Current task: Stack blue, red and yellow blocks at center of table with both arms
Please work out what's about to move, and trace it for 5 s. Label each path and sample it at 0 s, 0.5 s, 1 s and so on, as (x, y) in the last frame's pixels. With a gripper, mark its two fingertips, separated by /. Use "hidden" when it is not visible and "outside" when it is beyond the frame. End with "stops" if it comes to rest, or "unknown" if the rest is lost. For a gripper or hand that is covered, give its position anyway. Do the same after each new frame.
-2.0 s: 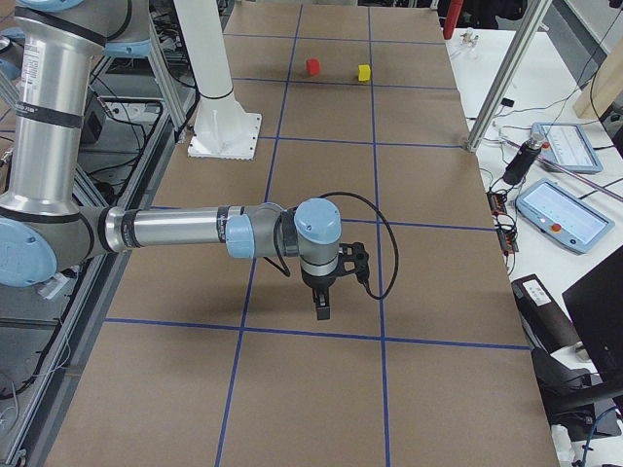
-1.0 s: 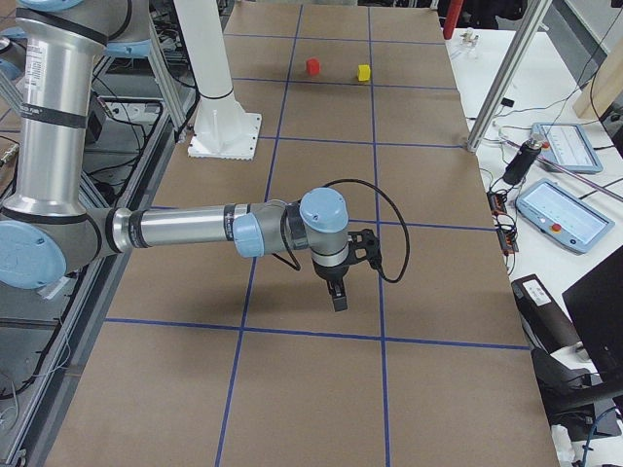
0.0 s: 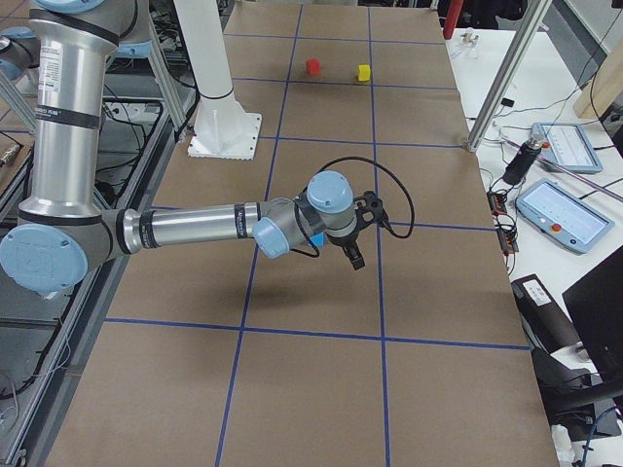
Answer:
blue block: (316, 235) (316, 235) (316, 235) (316, 235) (328, 210) (340, 182) (349, 152) (344, 140) stops
robot's right gripper: (342, 235)/(356, 263) (327, 226)/(334, 252) (319, 223)/(321, 246) (311, 223)/(313, 245) (311, 228)/(313, 240) (328, 197)/(331, 208) (345, 145)/(345, 155) (342, 126)/(341, 134) (339, 131)/(339, 139) (340, 128)/(340, 141) (363, 114)/(364, 130)

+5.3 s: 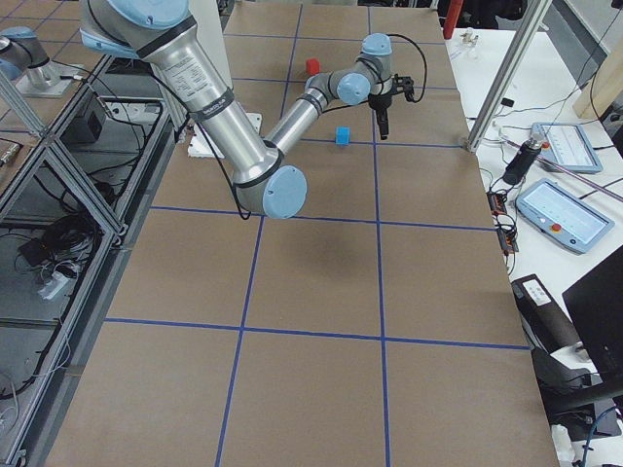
red block: (312, 66) (312, 66) (312, 66) (312, 66) (312, 66) (311, 67) (310, 66) (311, 64) (329, 68) (341, 83) (350, 105)
robot's left gripper: outside (359, 17)/(356, 25) (352, 42)/(348, 51) (340, 54)/(329, 62) (323, 59)/(309, 64) (316, 64)/(302, 68) (315, 67)/(304, 70) (314, 65)/(306, 67) (332, 67)/(325, 70) (347, 81)/(342, 86) (352, 103)/(350, 110)
robot's right gripper: (380, 122)/(384, 140) (400, 156)/(410, 176) (395, 197)/(410, 222) (392, 209)/(408, 235) (392, 211)/(409, 236) (392, 211)/(409, 237) (392, 213)/(408, 238) (391, 228)/(405, 256) (371, 262)/(381, 293) (354, 285)/(362, 318) (352, 288)/(360, 321)

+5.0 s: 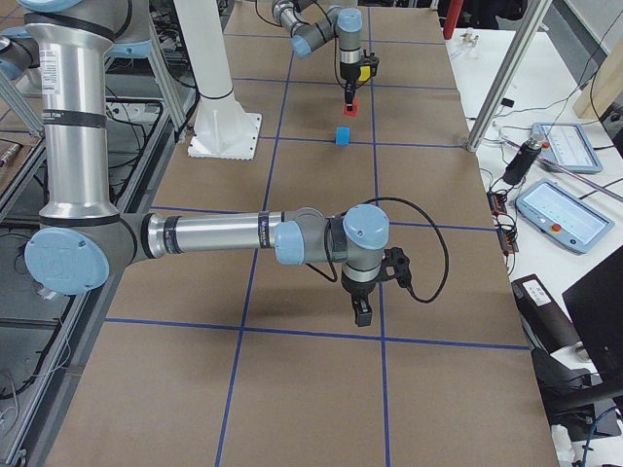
red block: (350, 107) (347, 115) (344, 123) stops
robot's left gripper: (352, 105)/(350, 112) (349, 117)/(348, 124) (345, 121)/(343, 128) (343, 122)/(342, 129) (344, 121)/(342, 129) (344, 121)/(343, 129) (345, 122)/(345, 130) (345, 122)/(344, 130) (344, 121)/(343, 131) (350, 108)/(347, 121) (365, 79)/(357, 90)

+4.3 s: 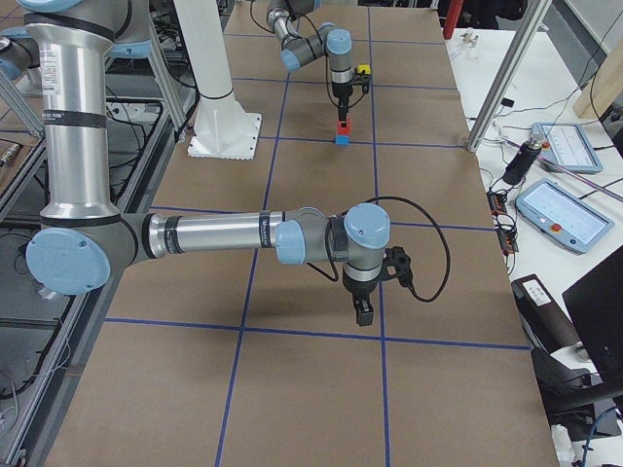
robot's left gripper: (347, 113)/(344, 127) (361, 88)/(355, 100) (371, 64)/(361, 74) (371, 54)/(359, 63) (375, 63)/(361, 70) (372, 66)/(357, 71) (371, 67)/(355, 72) (371, 68)/(355, 73) (370, 70)/(358, 74) (370, 70)/(360, 73) (369, 62)/(363, 67)

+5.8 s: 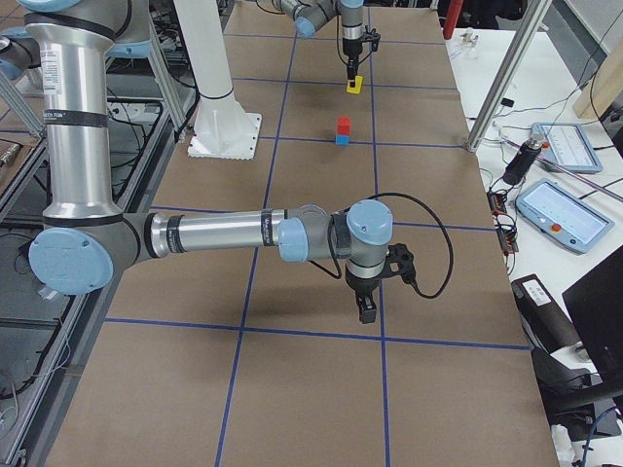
yellow block: (354, 85) (351, 97) (347, 109) (345, 115) stops
robot's left gripper: (355, 82)/(353, 88) (346, 102)/(345, 109) (346, 110)/(346, 117) (344, 112)/(343, 120) (342, 113)/(342, 121) (342, 112)/(341, 120) (342, 112)/(342, 120) (344, 110)/(343, 120) (344, 98)/(341, 111) (349, 48)/(342, 60) outside/(357, 4)
robot's right gripper: (356, 286)/(364, 318) (353, 288)/(361, 320) (353, 288)/(361, 320) (353, 288)/(361, 320) (352, 288)/(360, 321) (352, 288)/(360, 321) (352, 288)/(360, 321) (352, 288)/(360, 321) (352, 289)/(360, 321) (347, 296)/(354, 329) (339, 307)/(345, 343)

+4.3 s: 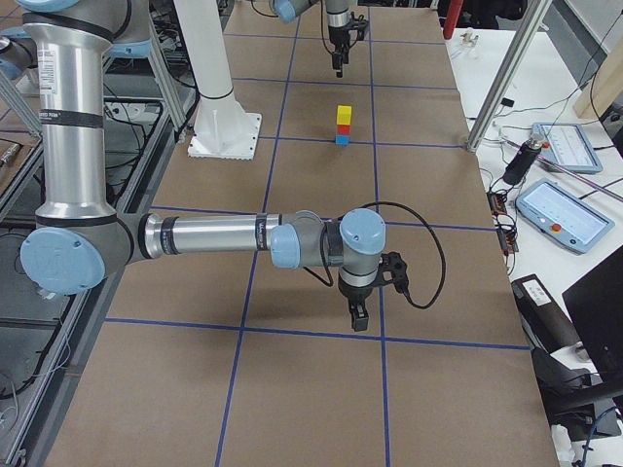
robot's left gripper: (346, 64)/(340, 77) (362, 9)/(353, 20) outside outside outside outside outside outside outside outside outside
robot's right gripper: (349, 292)/(356, 325) (342, 304)/(349, 339) (337, 309)/(343, 345) (337, 310)/(343, 345) (339, 308)/(345, 344) (339, 308)/(345, 344) (337, 309)/(343, 345) (336, 312)/(341, 347) (333, 317)/(338, 353) (328, 320)/(331, 357) (323, 322)/(326, 358)

